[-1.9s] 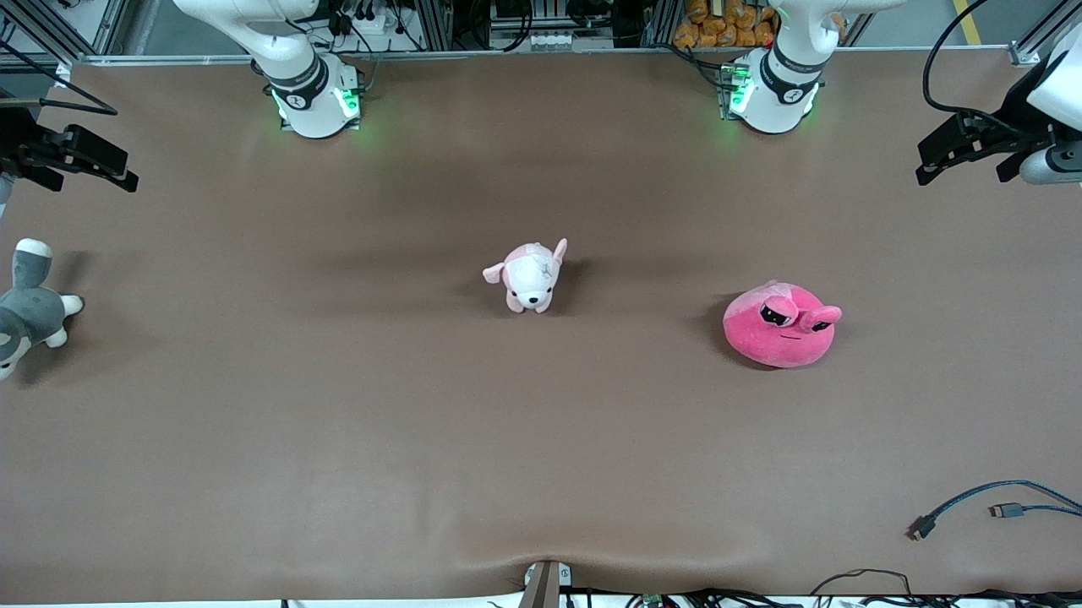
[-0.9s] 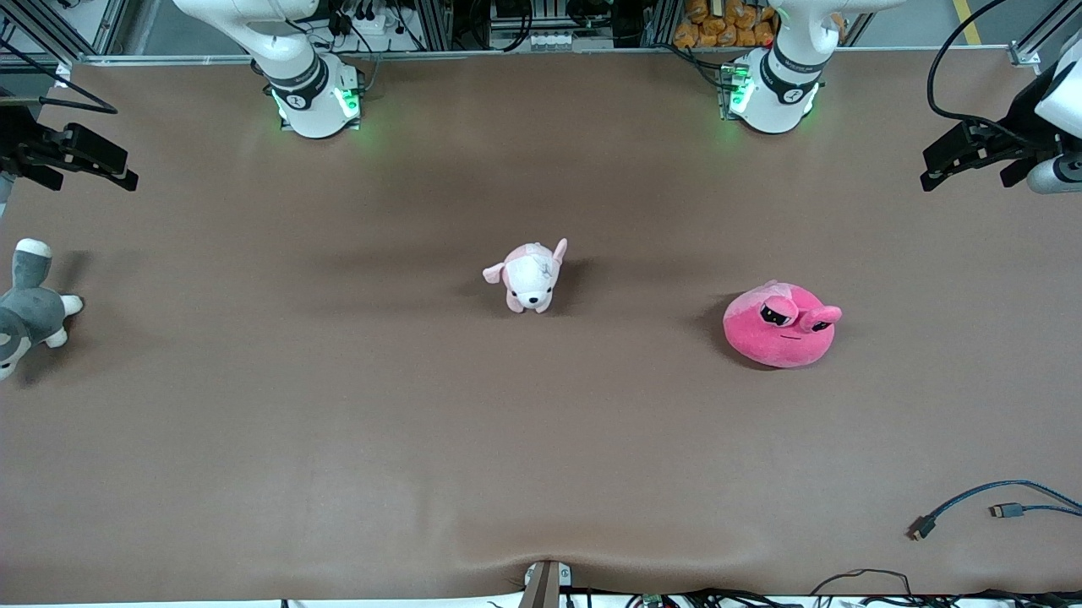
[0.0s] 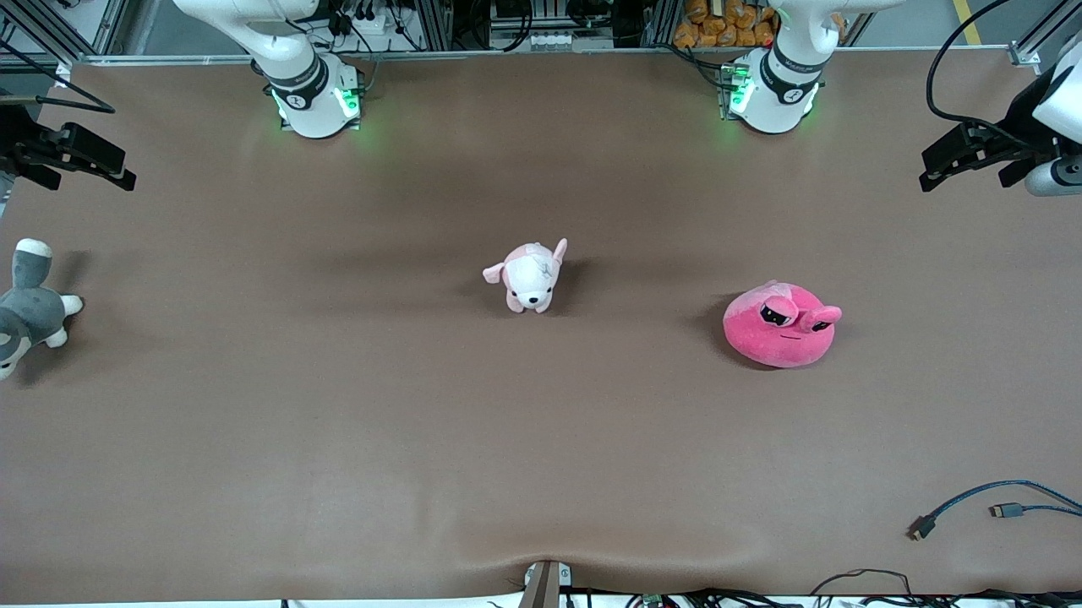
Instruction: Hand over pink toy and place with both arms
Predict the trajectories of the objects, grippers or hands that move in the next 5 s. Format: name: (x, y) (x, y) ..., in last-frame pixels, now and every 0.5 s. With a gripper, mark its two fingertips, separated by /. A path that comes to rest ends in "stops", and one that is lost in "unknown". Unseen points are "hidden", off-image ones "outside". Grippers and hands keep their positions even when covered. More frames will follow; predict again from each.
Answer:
robot's left gripper: (929, 189)/(1003, 183) (924, 189)/(998, 183) (909, 195)/(979, 181) (901, 206)/(961, 180) (886, 234)/(932, 193) (908, 248)/(947, 202) (902, 274)/(919, 219) (874, 301)/(873, 246) (857, 307)/(853, 255) (836, 323)/(831, 274) (826, 328)/(822, 290)
robot's right gripper: (60, 183)/(130, 183) (60, 182)/(130, 182) (60, 182)/(130, 182) (63, 187)/(133, 187) (70, 190)/(139, 189) (79, 198)/(147, 195) (79, 201)/(148, 198) (76, 201)/(145, 198) stops

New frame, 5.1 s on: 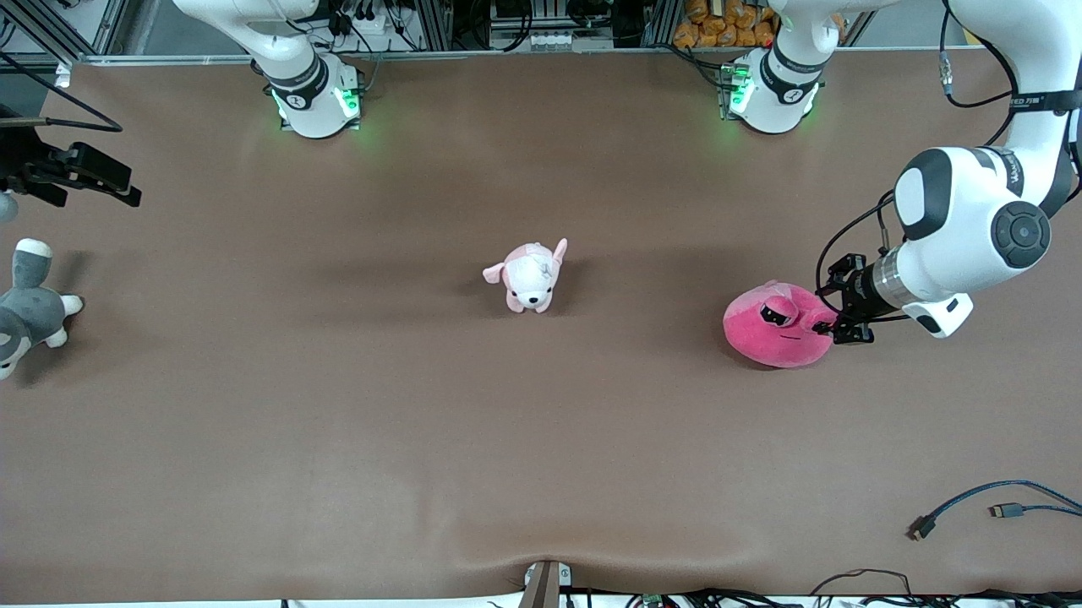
bright pink plush toy: (779, 326) (770, 322) (760, 319) (755, 303) (682, 263) (584, 242) (504, 243) (459, 244) stops
robot's left gripper: (825, 328)/(822, 291) (810, 318)/(809, 310) (791, 315)/(792, 309) (801, 279)/(801, 273) (711, 237)/(712, 230) (581, 202)/(581, 195) (502, 205)/(500, 198) (477, 208)/(474, 201) stops
robot's right gripper: (67, 200)/(136, 199) (48, 201)/(118, 203) (45, 201)/(114, 203) (49, 203)/(118, 204) (112, 206)/(177, 211) (163, 222)/(217, 240) (198, 218)/(241, 249) (271, 207)/(303, 249) (337, 190)/(359, 241) (383, 174)/(386, 236) (412, 167)/(413, 229)

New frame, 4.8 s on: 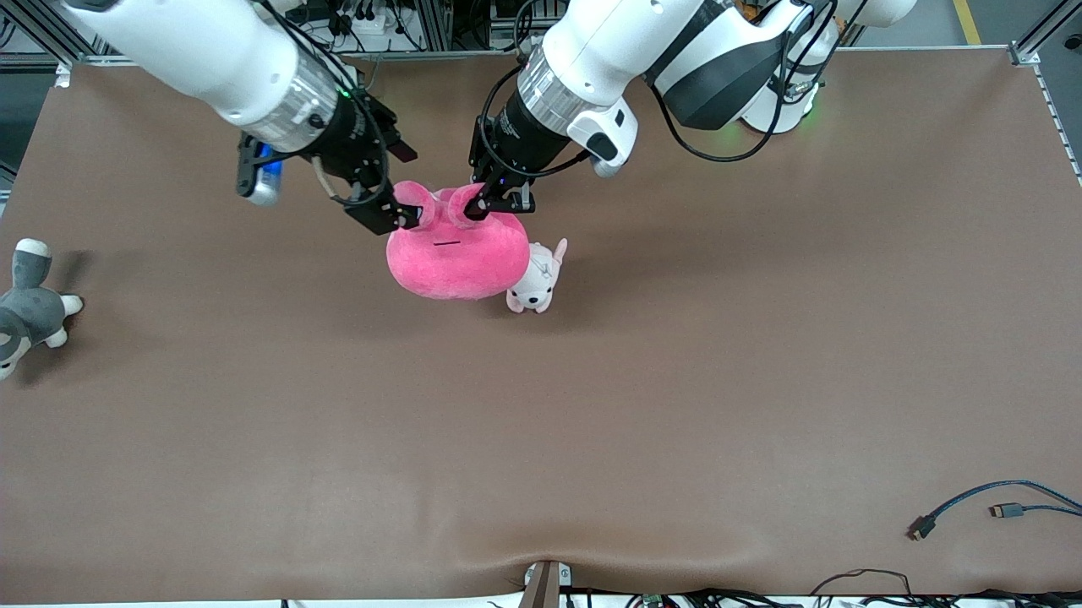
bright pink plush toy: (456, 245) (456, 245) (449, 247) (435, 252) (393, 266) (315, 278) (247, 288) (231, 299) (237, 302) (241, 304) (245, 307)
robot's left gripper: (471, 206)/(468, 199) (471, 206)/(468, 199) (471, 207)/(468, 200) (474, 212)/(469, 200) (508, 241)/(485, 186) (632, 273)/(628, 212) (746, 304)/(775, 254) (795, 294)/(851, 264) (874, 265)/(940, 244) (918, 210)/(981, 191) (894, 200)/(959, 183)
robot's right gripper: (414, 160)/(416, 223) (406, 173)/(406, 235) (417, 182)/(418, 227) (416, 208)/(416, 219) (375, 229)/(375, 238) (272, 250)/(274, 258) (186, 270)/(189, 276) (171, 285)/(174, 291) (183, 291)/(186, 297) (193, 293)/(195, 298) (185, 282)/(199, 307)

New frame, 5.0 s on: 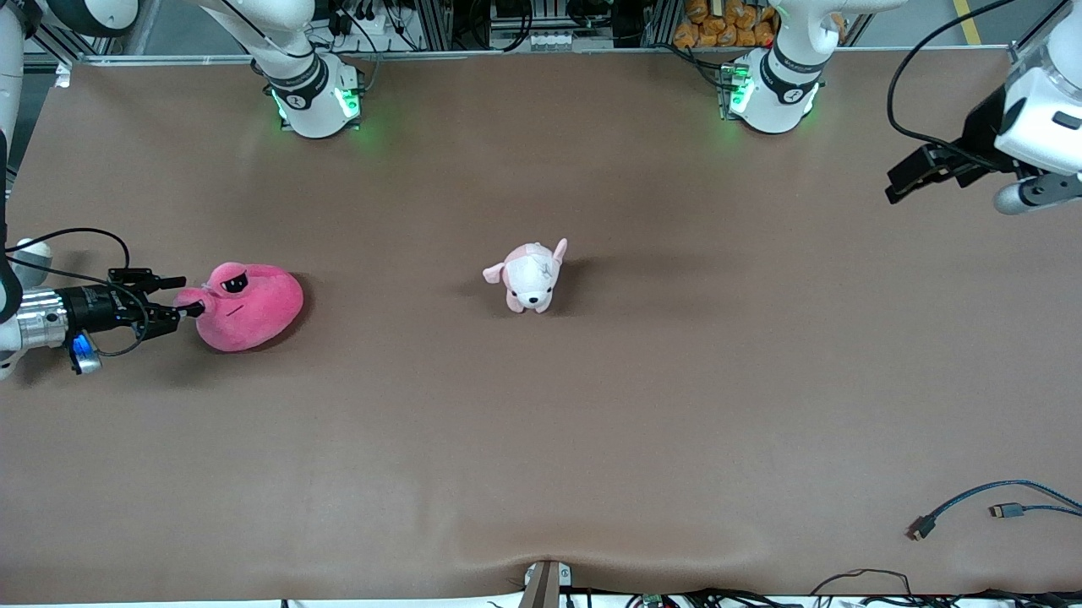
robot's left gripper: (895, 200)/(960, 183) (890, 193)/(956, 176) (891, 193)/(957, 177) (886, 193)/(952, 177) (889, 169)/(960, 159) (903, 158)/(976, 150) stops
robot's right gripper: (185, 283)/(199, 307) (169, 279)/(190, 313) (124, 272)/(149, 300) (129, 268)/(170, 286) (140, 233)/(197, 241) (91, 209)/(156, 208) (67, 185)/(134, 181) stops

